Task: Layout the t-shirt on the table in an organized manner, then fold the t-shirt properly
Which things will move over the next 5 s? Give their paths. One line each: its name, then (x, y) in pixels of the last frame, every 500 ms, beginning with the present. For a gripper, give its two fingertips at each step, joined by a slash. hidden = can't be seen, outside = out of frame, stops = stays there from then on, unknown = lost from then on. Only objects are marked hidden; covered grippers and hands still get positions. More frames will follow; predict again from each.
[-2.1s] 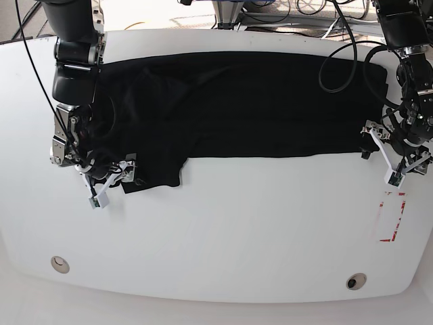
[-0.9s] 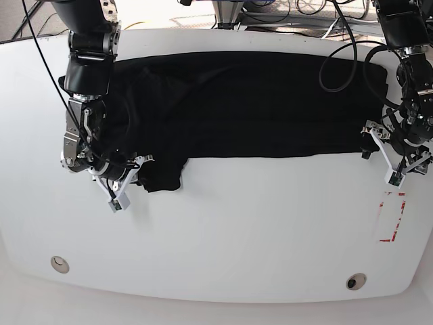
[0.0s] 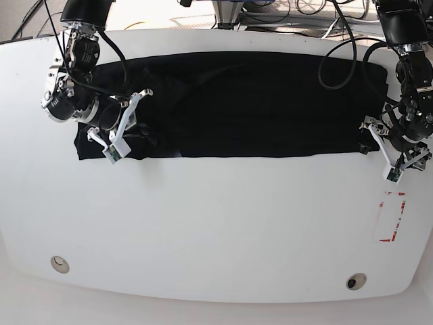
robot's left gripper: (395, 170)/(364, 157) (396, 170)/(364, 157) (396, 169)/(365, 156) (394, 166)/(363, 153) (391, 165)/(360, 153) (392, 166)/(361, 153) (392, 166)/(361, 153) (391, 177)/(359, 162) (400, 160)/(367, 149) (409, 142)/(374, 135) (400, 146)/(368, 144)
robot's right gripper: (153, 131)/(152, 132) (154, 98)/(151, 100) (156, 81)/(133, 99) (147, 116)/(122, 133) (143, 124)/(137, 129) (156, 93)/(151, 98) (161, 73)/(156, 78) (148, 96)/(142, 100) (147, 117)/(141, 121) stops

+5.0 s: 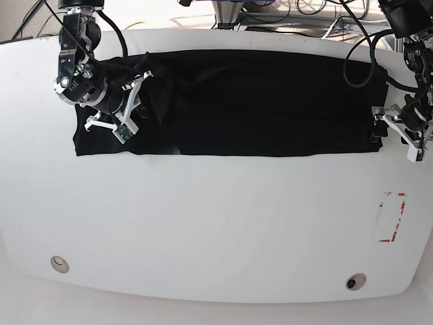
black t-shirt: (227, 103) (227, 103) (227, 103) (227, 103) (227, 103) (228, 103) (231, 102) (231, 102) (231, 102) (240, 99) (256, 94)
robot's left gripper: (400, 146)/(368, 144) (383, 147)/(352, 143) (366, 145)/(353, 143) (372, 150)/(358, 147) (379, 137)/(366, 133) (386, 109)/(373, 104) (398, 112)/(374, 102) (415, 145)/(386, 129) (375, 154)/(347, 141) (375, 118)/(348, 101) (413, 128)/(385, 110)

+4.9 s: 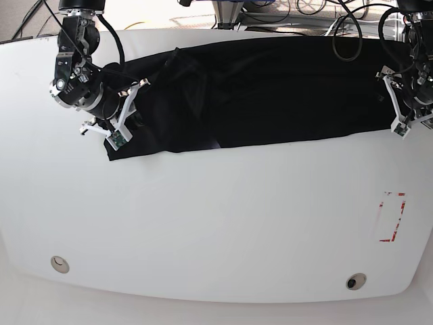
black t-shirt: (256, 94) (256, 94) (256, 94) (255, 95) (246, 99) (237, 104) (231, 107) (230, 108) stops
robot's left gripper: (408, 122)/(380, 104) (412, 140)/(384, 119) (423, 129)/(393, 113) (421, 122)/(391, 106) (401, 97)/(373, 81) (385, 99)/(358, 84) (370, 123)/(344, 108) (386, 132)/(360, 113) (413, 144)/(381, 130) (400, 128)/(372, 122) (372, 130)/(345, 123)
robot's right gripper: (143, 124)/(138, 128) (150, 125)/(144, 129) (182, 113)/(177, 118) (182, 107)/(178, 110) (172, 112)/(167, 115) (169, 113)/(165, 115) (154, 116)/(149, 118) stops

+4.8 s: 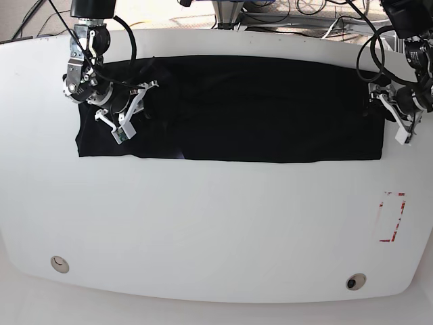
black t-shirt: (228, 110) (227, 109) (225, 109) (217, 108) (204, 108) (192, 109) stops
robot's left gripper: (382, 124)/(354, 117) (363, 130)/(340, 123) (354, 122)/(349, 120) (344, 122)/(339, 118) (305, 116)/(300, 111) (258, 127)/(252, 122) (250, 131)/(237, 119) (205, 144)/(186, 115) (250, 161)/(228, 132) (300, 147)/(298, 145) (287, 123)/(286, 122)

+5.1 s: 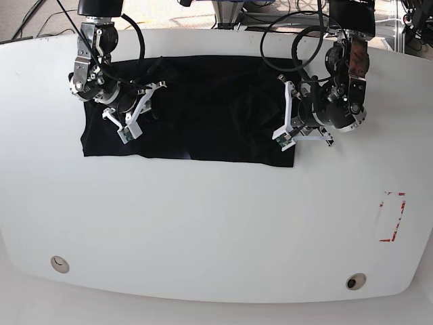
robot's left gripper: (279, 118)/(278, 117) (225, 110)/(224, 108) (235, 121)/(235, 119) (292, 121)/(291, 119) (297, 111)/(296, 110) (267, 125)/(266, 124) (223, 137)/(222, 135) (219, 156)/(218, 154) (279, 141)/(278, 140) (281, 130)/(280, 129) (257, 119)/(256, 117)

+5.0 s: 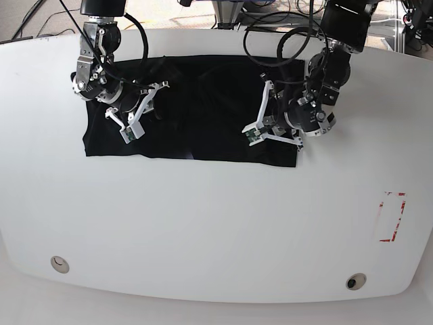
robot's left gripper: (257, 119)/(256, 117) (218, 148)/(217, 147) (217, 163)/(216, 161) (265, 142)/(264, 140) (227, 142)/(226, 140) (209, 143)/(208, 142) (249, 166)/(248, 165) (281, 130)/(280, 129) (283, 117)/(282, 116) stops
robot's right gripper: (166, 116)/(160, 118) (166, 116)/(160, 118) (166, 116)/(160, 118) (165, 116)/(160, 118) (166, 116)/(160, 118) (166, 116)/(160, 118) (166, 116)/(160, 118) (165, 116)/(160, 118) (165, 116)/(160, 118) (165, 116)/(160, 118) (158, 128)/(152, 131)

